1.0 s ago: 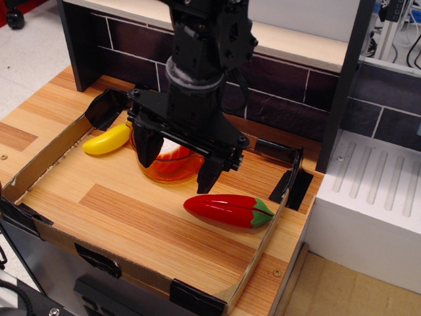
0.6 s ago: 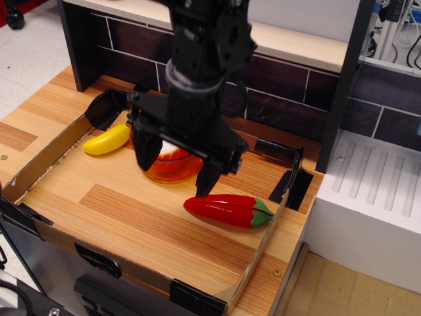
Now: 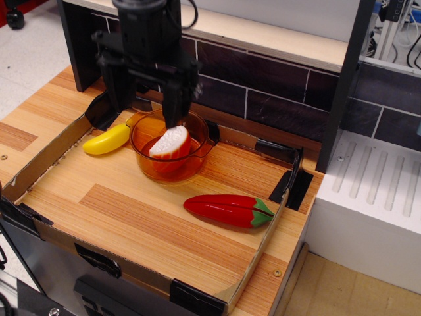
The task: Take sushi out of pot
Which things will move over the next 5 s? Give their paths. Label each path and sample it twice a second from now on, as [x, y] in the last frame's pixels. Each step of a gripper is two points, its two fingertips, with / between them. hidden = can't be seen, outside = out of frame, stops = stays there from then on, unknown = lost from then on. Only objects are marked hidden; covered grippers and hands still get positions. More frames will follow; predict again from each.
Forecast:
orange and white salmon sushi: [170, 149] [170, 149] [170, 149] [170, 149] [168, 148] [158, 120] [149, 92] [108, 161] [84, 188] [84, 195] [86, 197]
black robot gripper: [120, 111]/[171, 128] [132, 108]/[178, 122] [145, 122]/[189, 136] [145, 135]/[188, 148] [142, 145]/[185, 155] [136, 116]/[176, 126] [130, 86]/[167, 96] [99, 155]/[123, 172] [77, 184]/[94, 203] [77, 191]/[98, 214] [69, 168]/[101, 199]

